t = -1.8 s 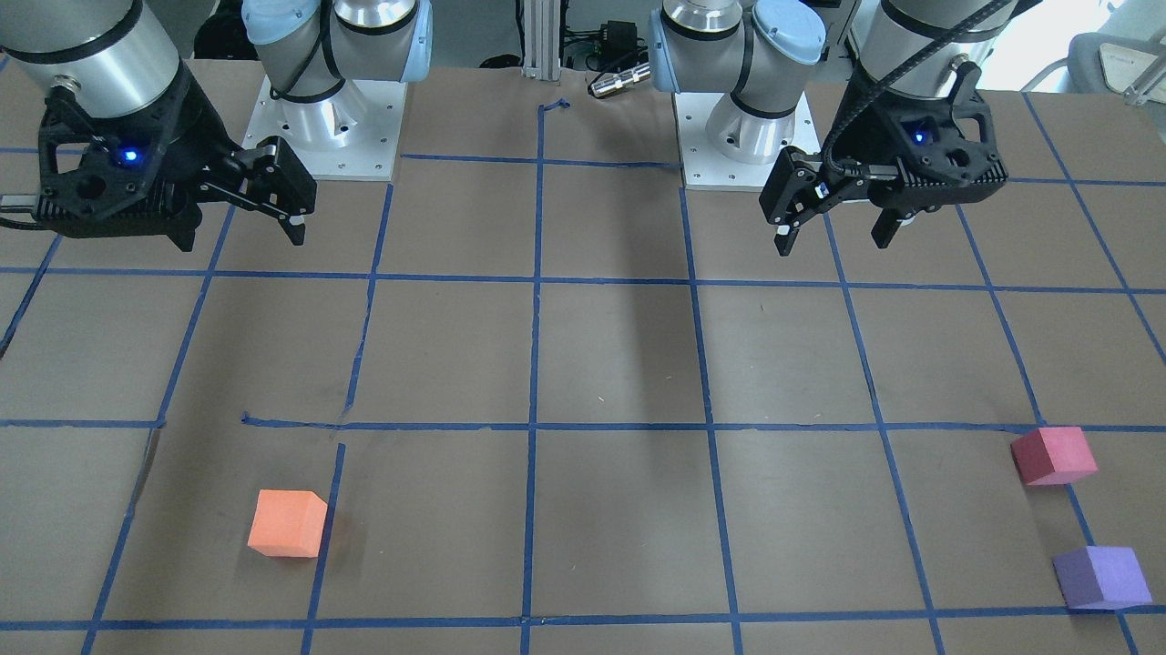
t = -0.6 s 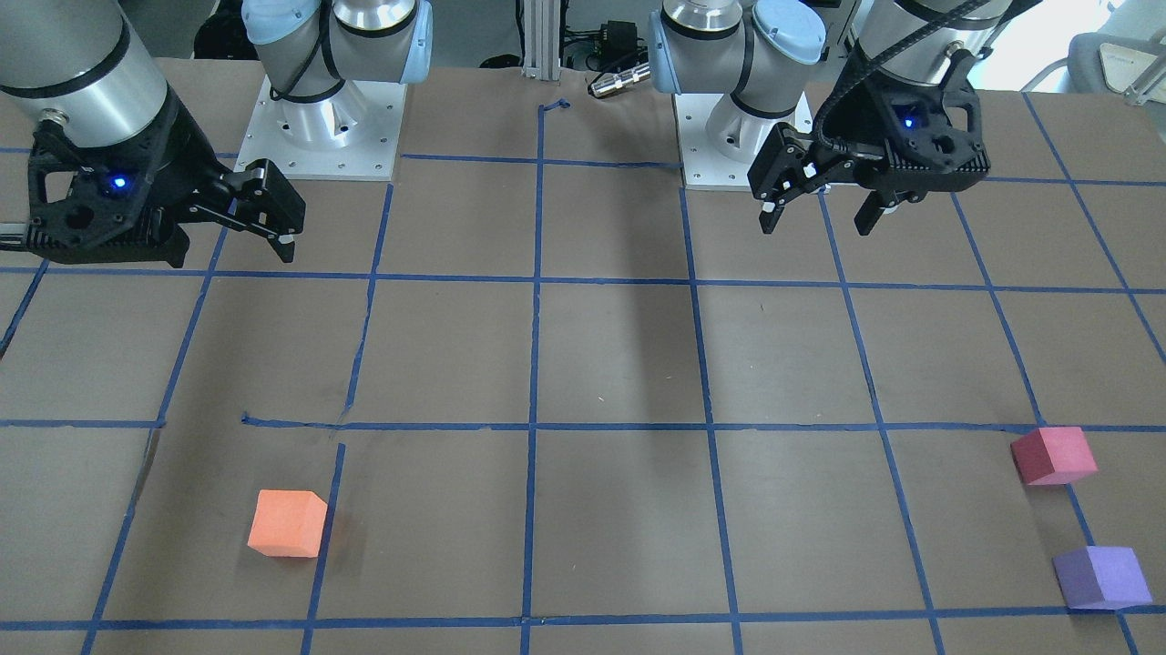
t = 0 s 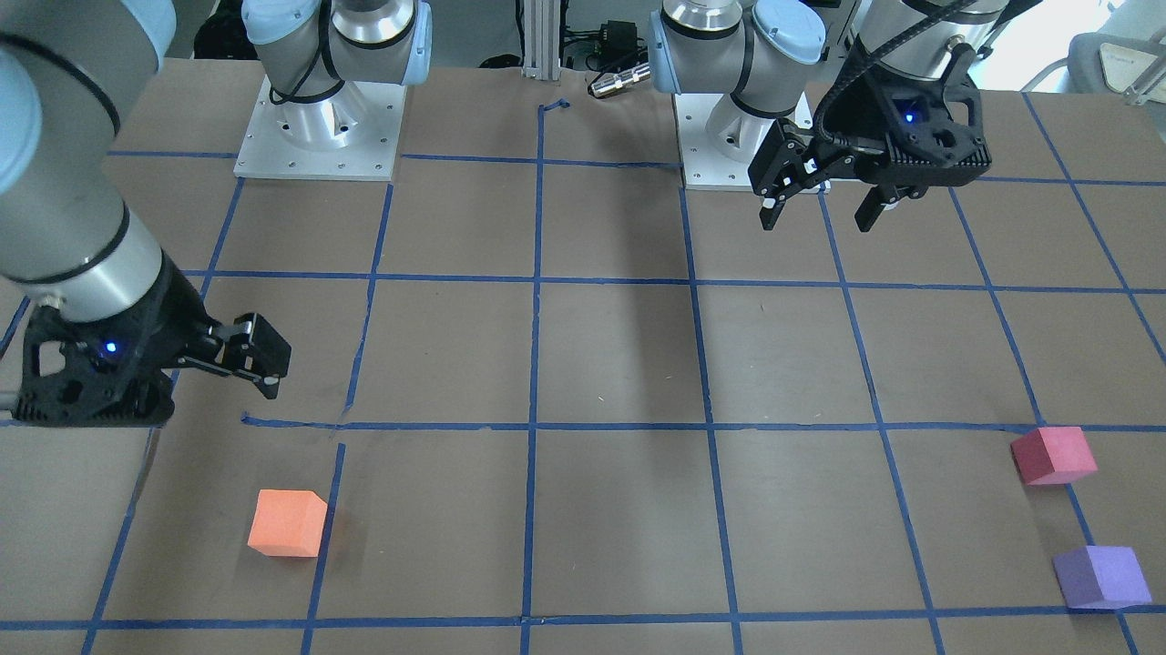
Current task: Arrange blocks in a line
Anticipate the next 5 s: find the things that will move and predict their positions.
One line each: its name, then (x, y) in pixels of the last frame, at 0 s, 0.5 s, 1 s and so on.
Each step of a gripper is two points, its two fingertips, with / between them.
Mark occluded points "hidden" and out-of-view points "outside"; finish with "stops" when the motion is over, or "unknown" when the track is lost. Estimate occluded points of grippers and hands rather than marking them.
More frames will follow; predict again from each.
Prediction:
orange block: (288, 522) (288, 522) (288, 522) (288, 522) (335, 521) (449, 518) (507, 506) (559, 495) stops
robot's right gripper: (268, 427)/(169, 427) (279, 497)/(196, 495) (298, 500)/(221, 498) (305, 506)/(235, 504) (319, 516)/(274, 516) (459, 511)/(415, 509) (561, 476)/(519, 473) (568, 483)/(527, 481) (566, 487)/(525, 488) (563, 491)/(523, 491) (576, 487)/(508, 486)

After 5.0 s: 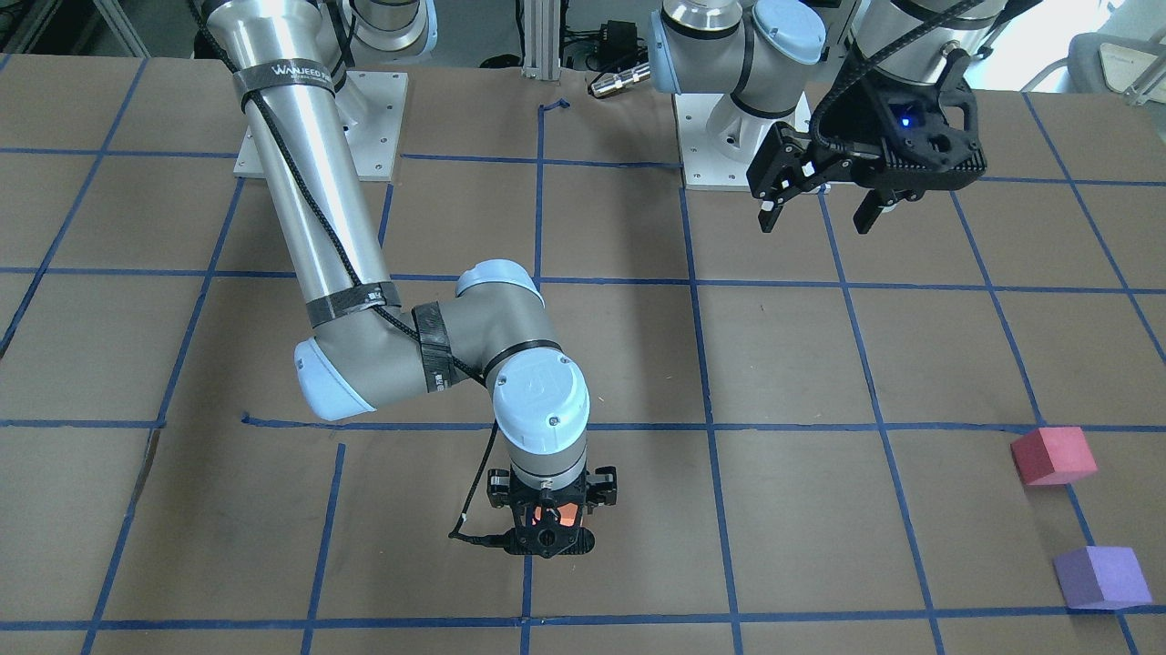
robot's left gripper: (849, 231)/(763, 231) (847, 232)/(762, 232) (854, 289)/(771, 294) (818, 411)/(737, 426) (712, 491)/(629, 509) (669, 514)/(588, 535) (627, 522)/(550, 546) (604, 534)/(525, 540) (590, 539)/(512, 535) stops
robot's right gripper: (576, 487)/(509, 486) (568, 482)/(494, 481) (478, 435)/(392, 431) (338, 356)/(235, 350) (297, 326)/(192, 319) stops

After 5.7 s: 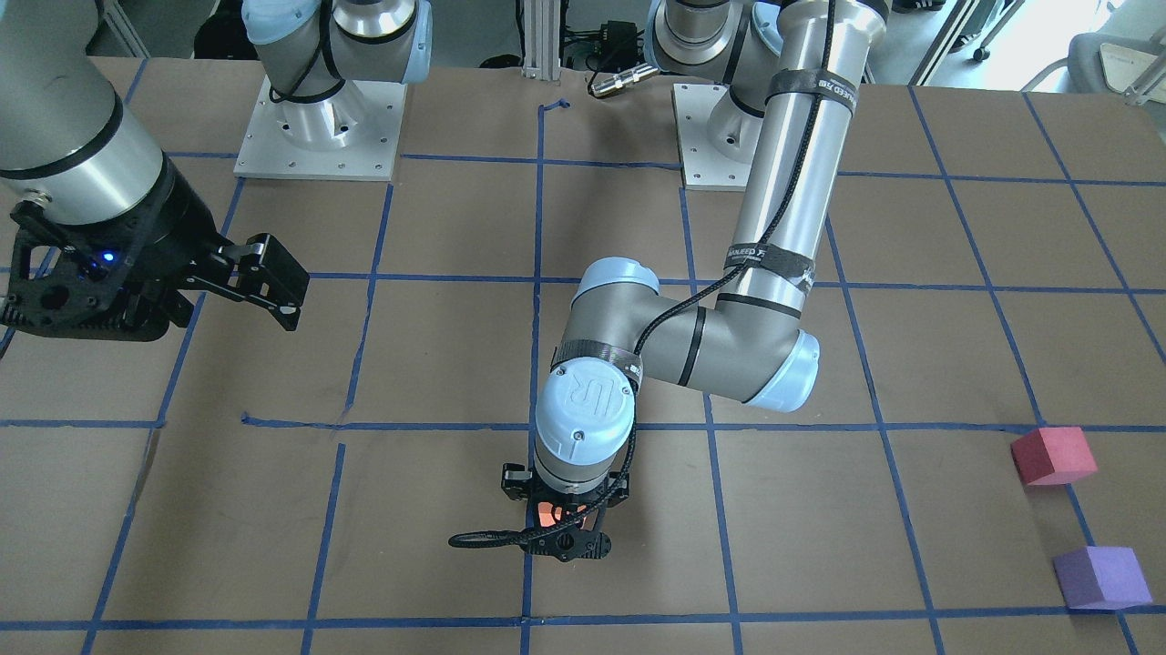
orange block: (557, 499) (668, 489) (802, 476) (953, 466) (1019, 480) (1084, 495) (1105, 499) (1111, 501) (1113, 503) (1108, 506) (1096, 512)
robot's left gripper: (566, 533)/(524, 532) (634, 515)/(591, 519) (800, 496)/(759, 507) (966, 470)/(931, 482) (1050, 473)/(1017, 481) (1089, 499)/(1056, 505) (1106, 513)/(1072, 517) (1106, 508)/(1072, 511) (1107, 508)/(1073, 510) (1104, 515)/(1070, 517) (1094, 523)/(1060, 525)

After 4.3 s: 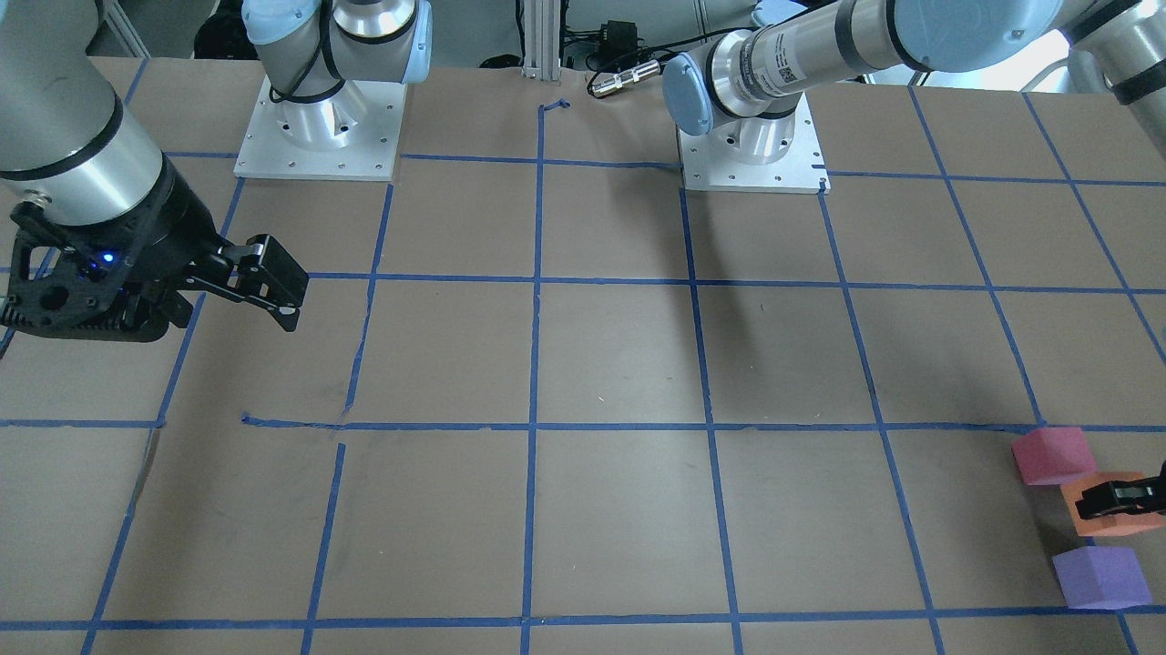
orange block: (1113, 504) (1101, 510) (1089, 515) (1084, 517) stops
robot's left gripper: (1107, 511)/(1073, 514) (1099, 519)/(1064, 521) (1087, 527)/(1053, 530) (1078, 527)/(1044, 529) (1075, 527)/(1042, 529) (1072, 529)/(1039, 531) (1077, 529)/(1035, 532) (1131, 513)/(1068, 517) outside/(1133, 395) (1138, 288)/(1054, 295) (959, 247)/(866, 257)

